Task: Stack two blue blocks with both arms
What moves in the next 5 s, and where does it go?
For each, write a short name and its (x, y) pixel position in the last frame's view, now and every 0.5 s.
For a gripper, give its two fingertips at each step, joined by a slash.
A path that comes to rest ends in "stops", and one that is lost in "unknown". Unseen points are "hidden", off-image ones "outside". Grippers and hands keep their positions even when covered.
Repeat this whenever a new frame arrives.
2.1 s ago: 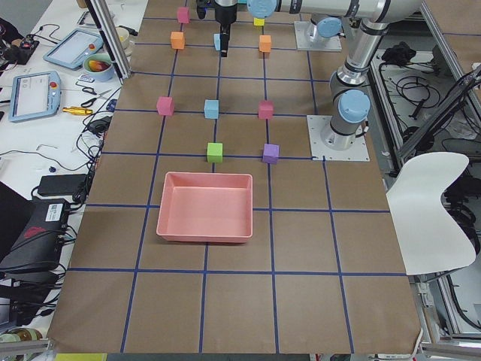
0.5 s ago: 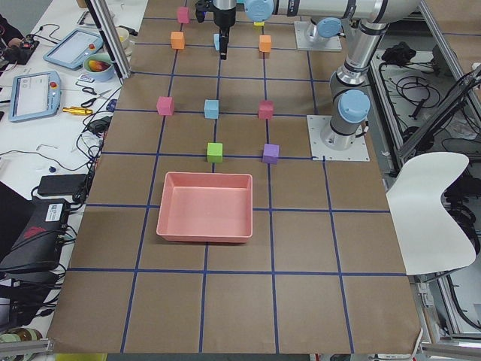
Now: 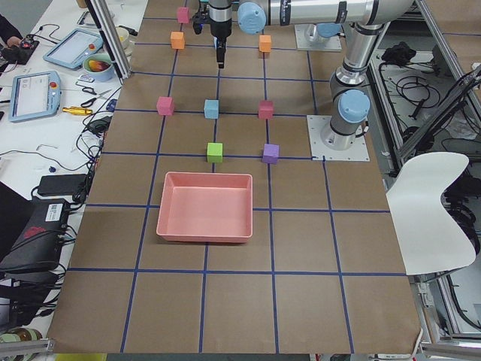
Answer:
light blue block: (220, 42) (220, 42) (220, 42) (220, 42) (220, 42) (220, 42) hidden hidden hidden (253, 72) (253, 73)
robot's left gripper: (221, 70)/(222, 55) (215, 78)/(217, 64) (209, 83)/(210, 69) (207, 83)/(209, 69) (208, 85)/(209, 70) (207, 85)/(209, 71) (212, 93)/(214, 79) (213, 102)/(214, 88) (213, 107)/(215, 93) (214, 109)/(215, 96) (213, 111)/(215, 98)
robot's right gripper: (233, 6)/outside (220, 24)/(221, 15) (222, 38)/(220, 29) (224, 44)/(222, 35) (226, 48)/(223, 38) (224, 46)/(223, 41) (228, 50)/(229, 45) (244, 66)/(245, 60) (253, 73)/(253, 67) (256, 75)/(256, 69) (258, 77)/(258, 71)

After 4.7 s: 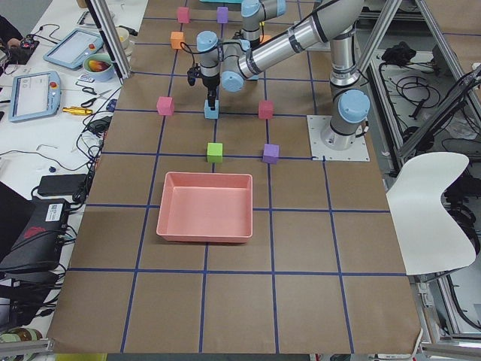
light blue block: (211, 109) (211, 109) (211, 109) (216, 98) (227, 77) (237, 57) (245, 55) (252, 54) (254, 59) (254, 63) (254, 65)
robot's left gripper: (213, 110)/(215, 97) (213, 112)/(215, 99) (213, 114)/(214, 102) (210, 110)/(211, 103) (223, 84)/(223, 76) (237, 60)/(238, 53) (244, 52)/(244, 46) (252, 56)/(252, 50) (254, 62)/(254, 57) (254, 67)/(254, 61) (254, 67)/(254, 61)
robot's right gripper: (256, 75)/(256, 70) (258, 77)/(258, 71) (254, 75)/(255, 64) (238, 58)/(240, 48) (222, 21)/(227, 12) outside outside stops

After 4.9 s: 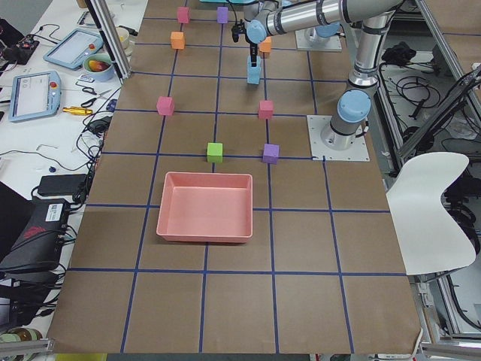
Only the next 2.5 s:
robot's left gripper: (254, 67)/(254, 61) (255, 68)/(255, 57) (245, 65)/(246, 52) (228, 64)/(230, 50) (220, 57)/(222, 42) (215, 55)/(218, 40)

